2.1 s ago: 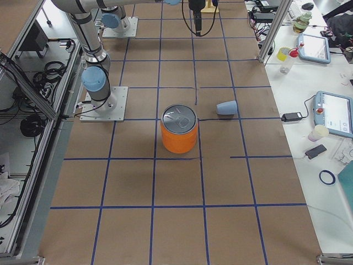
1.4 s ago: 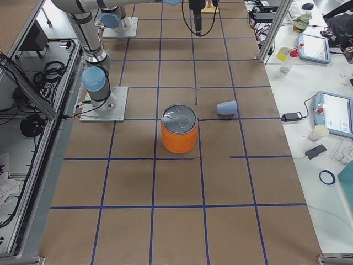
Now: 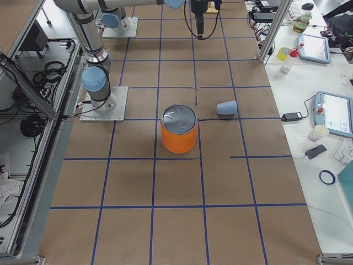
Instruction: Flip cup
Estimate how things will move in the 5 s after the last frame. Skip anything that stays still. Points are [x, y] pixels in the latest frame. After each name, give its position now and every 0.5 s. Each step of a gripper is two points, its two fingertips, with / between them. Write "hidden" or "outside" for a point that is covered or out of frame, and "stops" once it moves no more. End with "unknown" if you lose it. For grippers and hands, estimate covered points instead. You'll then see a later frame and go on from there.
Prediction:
light blue cup: [227, 108] [227, 108] [227, 108] [227, 108] [227, 108] [227, 108] [222, 85] [217, 63] [207, 52] [202, 51] [199, 50]
robot's right gripper: [199, 28]/[200, 39] [214, 49]/[215, 61] [225, 78]/[227, 90] [228, 97]/[231, 109] [227, 103]/[231, 115] [228, 104]/[231, 114] [226, 83]/[231, 93] [216, 58]/[222, 65] [200, 48]/[210, 52] [195, 50]/[206, 50] [192, 51]/[202, 51]

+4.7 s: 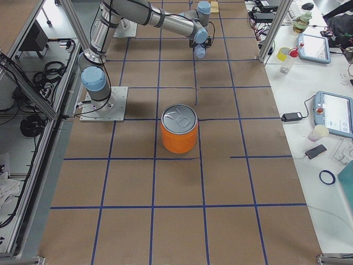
robot's left gripper: outside outside outside outside outside outside [195, 16]/[197, 16] [197, 32]/[200, 30] [200, 40]/[203, 37] [200, 44]/[203, 40] [197, 47]/[201, 44]
robot's right gripper: [194, 51]/[204, 50] [192, 52]/[202, 51] [192, 51]/[204, 51] [193, 44]/[205, 43] [194, 32]/[208, 32] [192, 28]/[207, 31] [188, 28]/[200, 37] [186, 25]/[191, 35] [189, 26]/[191, 36] [194, 25]/[196, 36] [194, 25]/[196, 36]

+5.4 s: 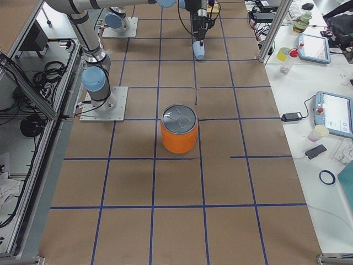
light blue cup: [199, 50] [203, 43] [207, 35] [210, 27] [210, 18] [211, 18] [212, 20] stops
robot's left gripper: [199, 48]/[201, 46] [201, 45]/[202, 44] [210, 33]/[211, 33] [210, 28]/[210, 28] [208, 19]/[208, 19] [211, 19]/[211, 19] [211, 21]/[211, 22] [212, 20]/[211, 22] [206, 6]/[206, 13] outside outside

